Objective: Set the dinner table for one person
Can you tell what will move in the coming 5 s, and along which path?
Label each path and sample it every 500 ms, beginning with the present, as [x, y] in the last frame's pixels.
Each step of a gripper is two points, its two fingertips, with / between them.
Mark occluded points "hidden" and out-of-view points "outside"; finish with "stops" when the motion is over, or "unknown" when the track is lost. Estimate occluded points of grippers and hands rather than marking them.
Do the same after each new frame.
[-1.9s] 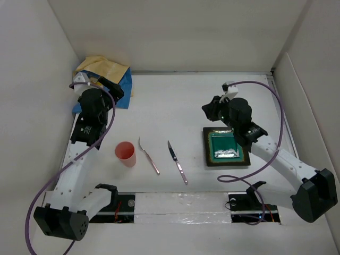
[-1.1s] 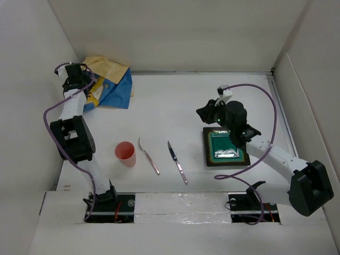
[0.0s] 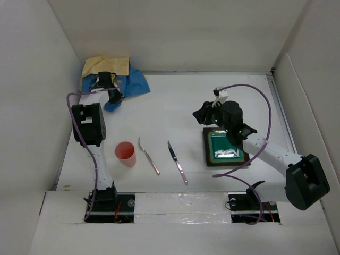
blue Pikachu cloth placemat: [113, 82] [125, 87] [131, 90] [131, 90] [131, 90] [132, 88] [132, 87] [132, 87] [147, 86] [161, 89] [162, 78]
robot's left gripper: [120, 100]/[121, 99] [160, 86]/[168, 82] [106, 113]/[109, 107] [108, 123]/[111, 116] [107, 116]/[108, 114] [97, 96]/[98, 95] [98, 93]/[99, 91] [99, 93]/[99, 92] [93, 78]/[94, 76] [94, 52]/[94, 51] [106, 50]/[106, 49]
robot's right gripper: [193, 113]/[198, 112] [194, 112]/[200, 111] [196, 113]/[196, 113] [192, 116]/[196, 116] [188, 118]/[195, 116] [173, 110]/[179, 110] [157, 111]/[163, 112] [162, 111]/[162, 111] [184, 87]/[184, 87] [228, 59]/[228, 59] [219, 46]/[219, 46]

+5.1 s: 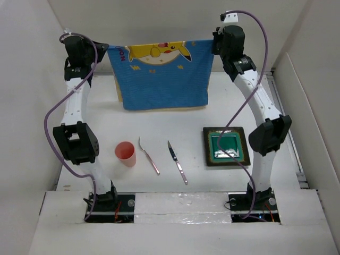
blue Pikachu cloth placemat: [162, 75] [166, 61] [169, 90] [162, 99] stops
square green plate: [226, 147] [226, 147] [226, 147] [226, 147] [226, 147] [226, 147] [225, 145] [224, 142] [228, 133] [231, 119] [197, 95]
robot's left gripper: [105, 45]/[106, 44] [113, 66]/[113, 65] [124, 109]/[125, 107] [118, 115]/[121, 109] [120, 98]/[123, 95] [171, 108]/[180, 107] [174, 116]/[182, 114] [182, 122]/[190, 121] [195, 123]/[203, 122] [191, 96]/[199, 95] [160, 102]/[169, 100]
robot's right gripper: [217, 40]/[217, 40] [222, 61]/[222, 61] [217, 102]/[217, 102] [231, 111]/[233, 111] [253, 124]/[257, 128] [245, 134]/[250, 140] [241, 138]/[244, 142] [241, 138]/[241, 138] [248, 126]/[248, 126] [252, 112]/[252, 112] [210, 83]/[210, 83]

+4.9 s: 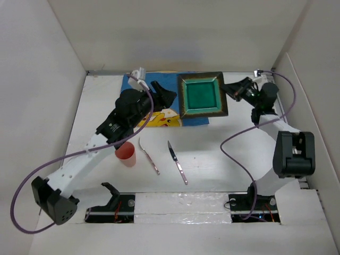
square green plate: [202, 95] [169, 92] [157, 98] [158, 99] stops
pink cup: [125, 154] [125, 154] [125, 154] [125, 154] [125, 154] [125, 154] [125, 154] [125, 154] [125, 154] [126, 150] [168, 84]
robot's left gripper: [166, 95]/[175, 93] [129, 116]/[140, 114] [120, 127]/[131, 125] [121, 126]/[132, 125] [121, 126]/[132, 125] [110, 126]/[112, 126] [96, 130]/[101, 127] [97, 130]/[102, 127] [99, 129]/[104, 127] [99, 129]/[104, 127] [102, 128]/[109, 126]
robot's right gripper: [220, 86]/[220, 86] [181, 82]/[181, 82] [173, 90]/[173, 90] [174, 93]/[174, 93] [179, 88]/[182, 92] [157, 96]/[157, 96] [130, 139]/[136, 133] [133, 142]/[137, 139] [132, 135]/[138, 130] [133, 147]/[133, 147] [166, 78]/[166, 78]

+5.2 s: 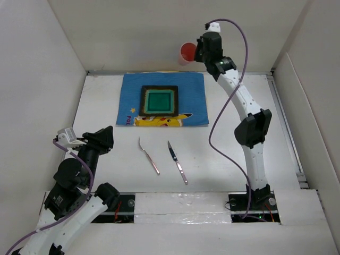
pink cup: [187, 54] [201, 73] [195, 74] [193, 76] stops
pink-handled knife: [177, 162] [177, 162] [177, 162] [177, 162] [177, 162] [177, 162] [177, 162] [179, 155] [183, 123] [186, 104] [186, 106]
robot's right gripper: [195, 53]/[195, 53] [209, 71]/[209, 71] [204, 71]/[204, 71] [201, 74]/[202, 74] [197, 64]/[203, 65] [194, 93]/[194, 93] [177, 168]/[185, 164] [181, 171]/[181, 171] [183, 139]/[183, 139] [188, 113]/[188, 113] [186, 113]/[186, 113]

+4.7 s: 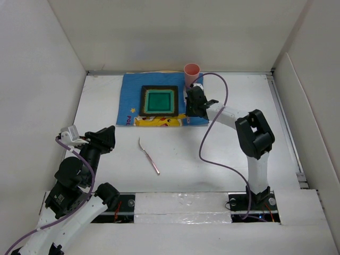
pink-handled fork: [149, 156] [149, 156] [149, 156] [149, 156] [149, 156] [149, 156] [149, 156] [154, 149] [159, 139] [166, 137] [171, 138]
robot's left gripper: [107, 127]/[113, 125] [107, 127]/[113, 125] [111, 126]/[121, 124] [144, 134]/[147, 134] [155, 157]/[165, 158] [149, 164]/[158, 164] [150, 163]/[158, 162] [154, 163]/[156, 162] [157, 143]/[158, 143] [165, 147]/[167, 147] [170, 153]/[171, 154]
robot's right gripper: [188, 113]/[188, 113] [187, 114]/[187, 114] [185, 113]/[188, 114] [193, 109]/[193, 109] [207, 119]/[207, 119] [211, 117]/[211, 117] [210, 118]/[210, 118] [210, 118]/[210, 118] [183, 133]/[190, 129] [164, 143]/[166, 136] [160, 140]/[160, 140]

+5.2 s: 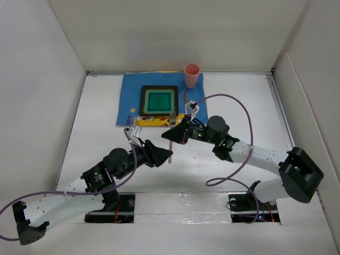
pink-handled fork: [172, 137] [172, 132] [171, 129] [170, 130] [159, 106] hidden hidden [133, 99] stops
robot's left gripper: [165, 149]/[172, 151] [163, 147]/[172, 149] [168, 145]/[171, 145] [168, 147]/[171, 148] [162, 124]/[165, 124] [142, 93]/[144, 92] [136, 107]/[138, 107] [134, 110]/[136, 110] [132, 110]/[134, 110] [129, 111]/[133, 110] [122, 101]/[136, 99]
robot's right gripper: [161, 135]/[161, 135] [161, 128]/[161, 128] [161, 129]/[161, 129] [164, 130]/[167, 130] [198, 112]/[203, 113] [211, 116]/[217, 117] [213, 116]/[218, 118] [212, 118]/[217, 119] stops

